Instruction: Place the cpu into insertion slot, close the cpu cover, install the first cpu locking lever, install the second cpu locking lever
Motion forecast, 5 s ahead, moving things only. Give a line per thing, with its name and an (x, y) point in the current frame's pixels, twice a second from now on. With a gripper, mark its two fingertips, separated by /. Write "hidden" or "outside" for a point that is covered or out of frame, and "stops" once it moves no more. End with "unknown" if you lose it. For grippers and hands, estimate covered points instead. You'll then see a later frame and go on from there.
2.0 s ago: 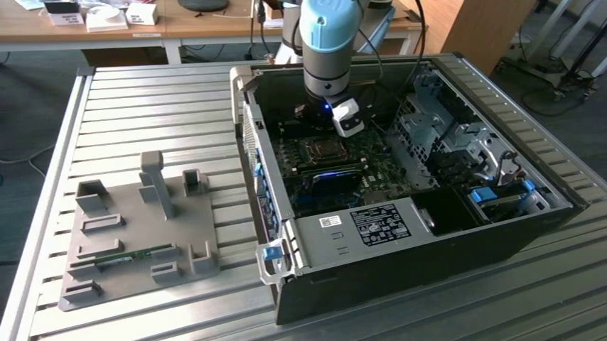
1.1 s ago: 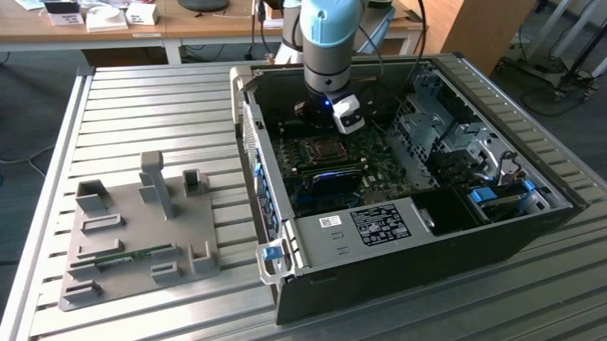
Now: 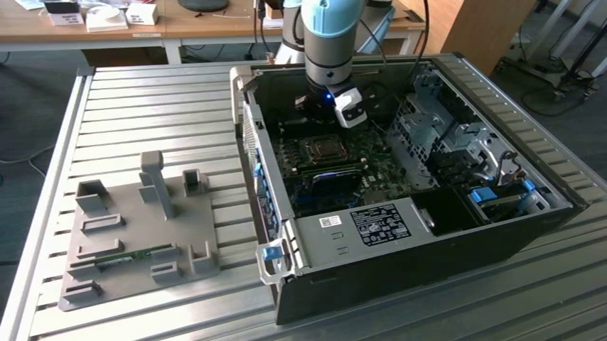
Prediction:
gripper: (326, 127)/(325, 127) (324, 128)/(323, 128) (321, 132)/(321, 132) (320, 136)/(320, 136) (320, 136)/(320, 136) (319, 136)/(319, 136) (320, 140)/(320, 140) (321, 140)/(321, 140) (325, 139)/(324, 139) stops

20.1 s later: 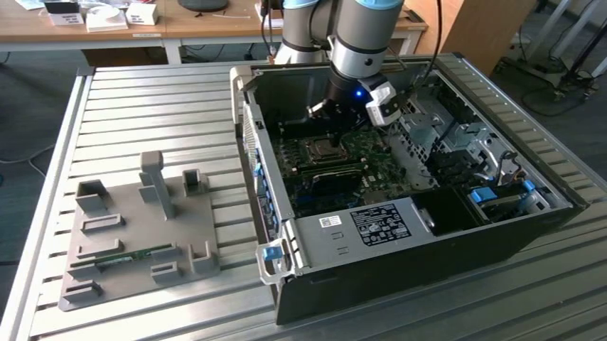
gripper: (335, 145)/(335, 145) (333, 145)/(333, 145) (333, 146)/(333, 146) (332, 147)/(332, 147) (330, 148)/(330, 148) (329, 148)/(329, 148) (327, 149)/(327, 149) (326, 150)/(326, 150) stops

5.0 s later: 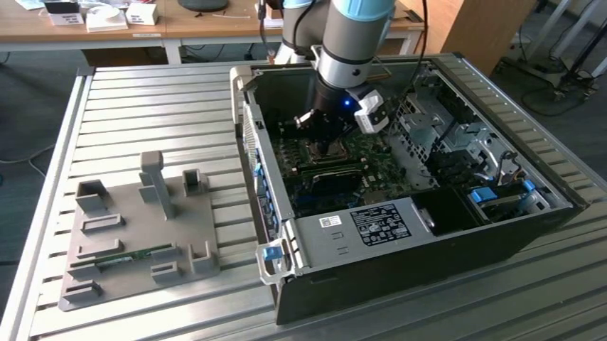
gripper: (323, 153)/(323, 153) (322, 155)/(321, 155) (321, 156)/(321, 156) (320, 158)/(320, 158) (318, 159)/(317, 159) (316, 160)/(316, 160) stops

